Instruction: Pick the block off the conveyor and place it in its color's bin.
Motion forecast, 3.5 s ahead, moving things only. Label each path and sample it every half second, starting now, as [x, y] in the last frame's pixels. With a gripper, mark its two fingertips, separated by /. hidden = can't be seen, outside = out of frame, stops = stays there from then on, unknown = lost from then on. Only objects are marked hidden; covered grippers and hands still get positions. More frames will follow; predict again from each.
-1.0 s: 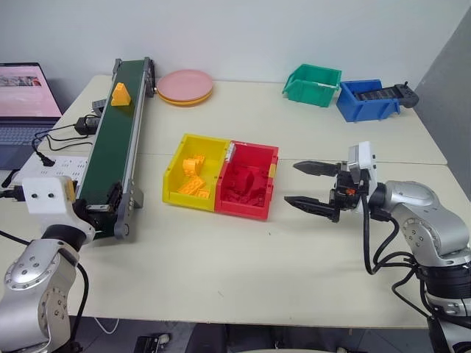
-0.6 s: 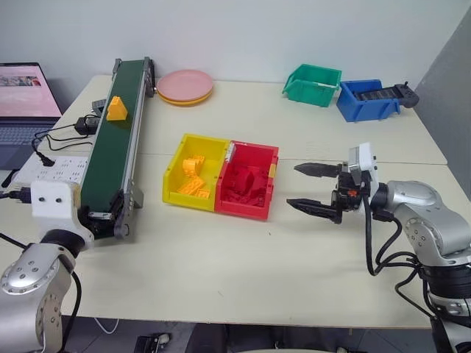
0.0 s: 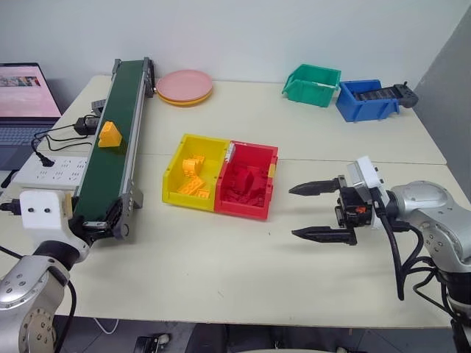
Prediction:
yellow-orange toy block: [110, 135] [105, 161] [96, 193] [89, 218] [92, 186] [169, 154] [194, 154] [191, 172]
left gripper: [76, 196]/[120, 198] [70, 201]/[113, 203] [71, 199]/[113, 200] [80, 207]/[105, 207] [85, 174]/[109, 175] [169, 144]/[186, 151] [196, 144]/[211, 152] [182, 135]/[210, 153]
right gripper: [288, 191]/[291, 232] [286, 189]/[288, 230] [286, 190]/[289, 230] [288, 185]/[290, 226] [291, 185]/[294, 224] [301, 182]/[299, 222] [302, 160]/[295, 205] [301, 168]/[295, 212]

